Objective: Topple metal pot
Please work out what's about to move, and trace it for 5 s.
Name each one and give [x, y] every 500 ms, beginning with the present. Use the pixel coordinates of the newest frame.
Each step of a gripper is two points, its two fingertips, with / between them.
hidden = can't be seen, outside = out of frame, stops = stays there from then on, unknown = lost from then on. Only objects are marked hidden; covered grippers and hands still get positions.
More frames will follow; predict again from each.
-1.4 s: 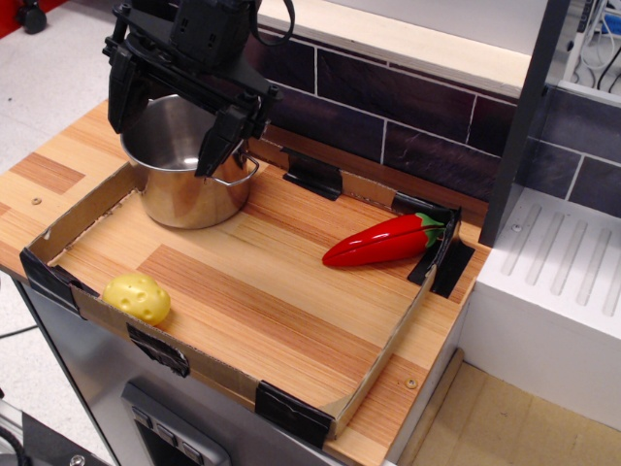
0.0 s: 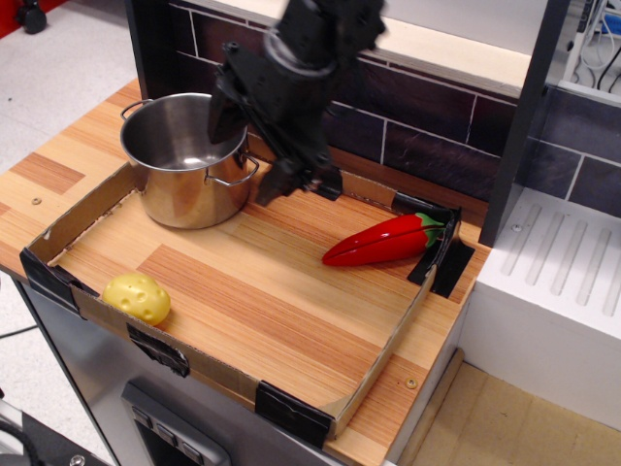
metal pot: [188, 161] [189, 162] [193, 165] [196, 168] [187, 165] [186, 164] [202, 178] [186, 182] [170, 193] [167, 206] [203, 210]
black robot gripper: [215, 142]/[263, 203] [179, 131]/[228, 180] [182, 139]/[233, 184] [186, 148]/[239, 188] [197, 158]/[226, 180] [205, 146]/[220, 157] [209, 135]/[221, 141] [211, 135]/[224, 140] [188, 122]/[219, 134] [162, 102]/[213, 121] [115, 49]/[178, 75]

